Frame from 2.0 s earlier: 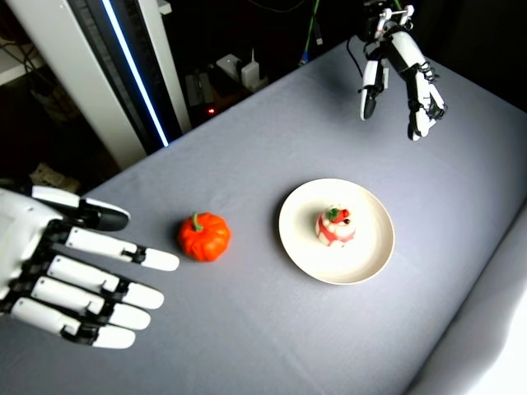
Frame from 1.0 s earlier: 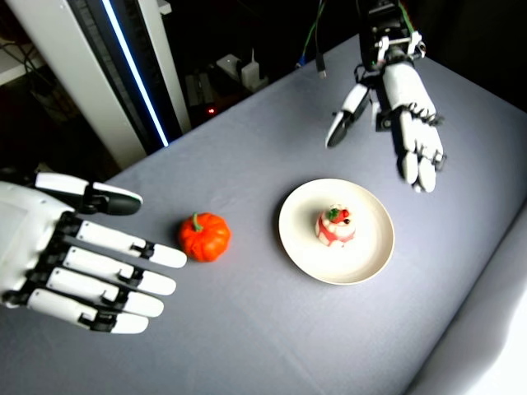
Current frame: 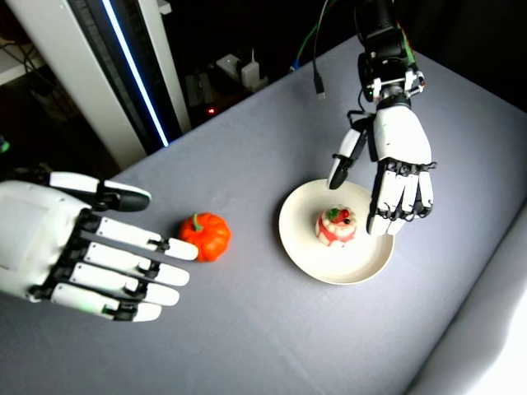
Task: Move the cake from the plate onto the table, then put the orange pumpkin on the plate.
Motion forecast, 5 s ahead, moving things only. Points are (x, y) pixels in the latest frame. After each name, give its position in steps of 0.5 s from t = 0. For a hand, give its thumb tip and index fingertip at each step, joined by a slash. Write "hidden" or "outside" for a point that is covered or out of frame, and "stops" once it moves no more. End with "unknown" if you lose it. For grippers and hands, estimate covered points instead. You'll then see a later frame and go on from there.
small strawberry cake: (335, 225) (336, 227) (338, 228) (339, 227) (352, 209) (372, 177) (392, 146) (373, 148) (359, 149) stops
left robot hand: (151, 199)/(198, 253) (153, 194)/(201, 245) (155, 189)/(204, 239) (155, 188)/(204, 239) (156, 188)/(204, 239) (156, 188)/(204, 240) (156, 188)/(204, 241) (157, 191)/(206, 242) (159, 194)/(207, 241) (159, 190)/(207, 235) (162, 199)/(225, 246)
right robot hand: (331, 188)/(373, 235) (321, 200)/(355, 243) (326, 211)/(351, 248) (327, 211)/(349, 244) (339, 193)/(359, 221) (357, 162)/(379, 187) (375, 131)/(399, 153) (360, 134)/(381, 154) (346, 132)/(376, 150) (339, 108)/(424, 128) (358, 74)/(476, 82)

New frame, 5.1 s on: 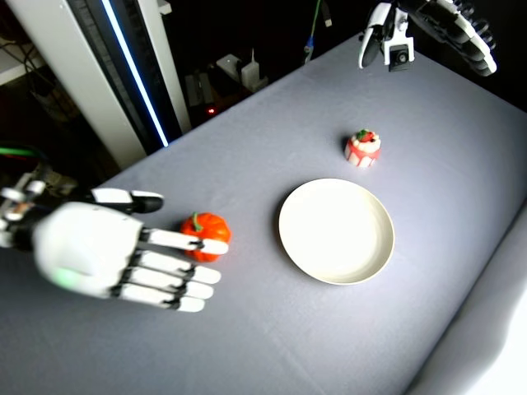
orange pumpkin: (204, 237) (204, 237) (207, 235) (211, 232) (214, 229) (247, 224) (280, 219) (302, 216) (317, 214) (320, 219) (322, 224)
left robot hand: (163, 201)/(228, 249) (179, 210)/(242, 253) (187, 212)/(245, 251) (194, 212)/(246, 248) (200, 211)/(246, 244) (232, 207)/(281, 236) (265, 203)/(315, 228) (285, 201)/(336, 225) (299, 200)/(350, 225) (302, 204)/(352, 229) (300, 207)/(355, 234)
right robot hand: (362, 67)/(486, 73) (366, 77)/(458, 89) (363, 80)/(449, 95) (360, 81)/(445, 97) (356, 82)/(441, 100) (347, 89)/(439, 110) (339, 95)/(436, 119) (334, 98)/(435, 122) (332, 97)/(436, 121) (336, 108)/(429, 124) (332, 111)/(430, 125)

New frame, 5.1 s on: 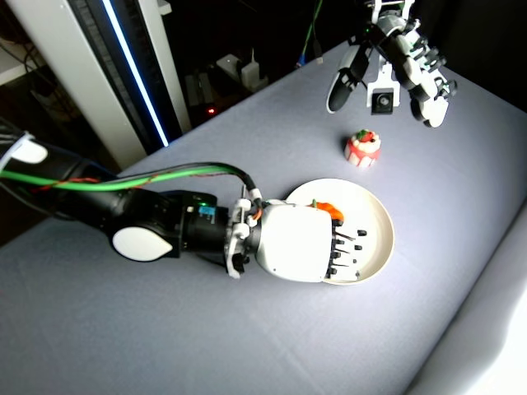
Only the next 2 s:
orange pumpkin: (322, 225) (326, 235) (329, 246) (331, 250) (331, 250)
left robot hand: (300, 207)/(356, 235) (291, 201)/(365, 224) (282, 194)/(374, 213) (257, 195)/(361, 214) (229, 200)/(339, 220)
right robot hand: (330, 111)/(431, 125) (332, 112)/(431, 127) (333, 113)/(431, 129) (339, 106)/(440, 122) (346, 95)/(452, 113)

